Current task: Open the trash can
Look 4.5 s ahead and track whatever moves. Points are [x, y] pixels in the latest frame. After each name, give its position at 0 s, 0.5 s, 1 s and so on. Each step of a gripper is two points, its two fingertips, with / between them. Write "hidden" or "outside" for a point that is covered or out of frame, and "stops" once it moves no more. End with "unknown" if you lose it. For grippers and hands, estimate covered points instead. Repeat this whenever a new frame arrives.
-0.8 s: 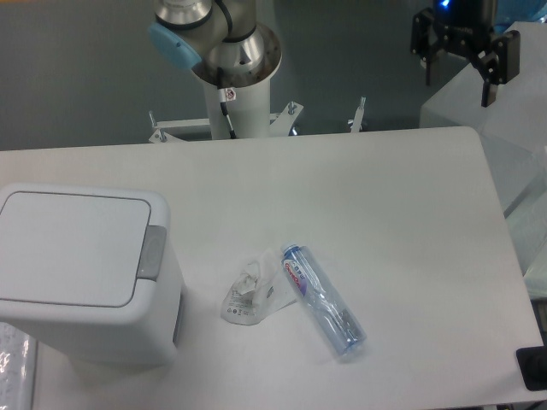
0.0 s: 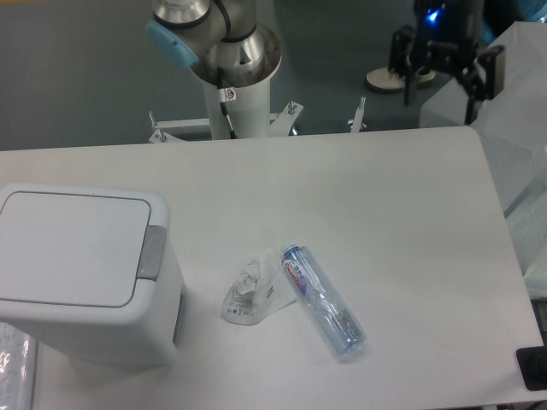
white trash can lid: [70, 248] [70, 248] [70, 248] [70, 248] [70, 248] [70, 248] [70, 248] [70, 248] [45, 228] [9, 208]
gripper: [471, 119]/[413, 103] [419, 189]/[356, 168] [344, 231]/[275, 214] [268, 253]/[201, 239] [231, 259]/[166, 245] [225, 262]/[161, 248] [223, 267]/[159, 253] stops

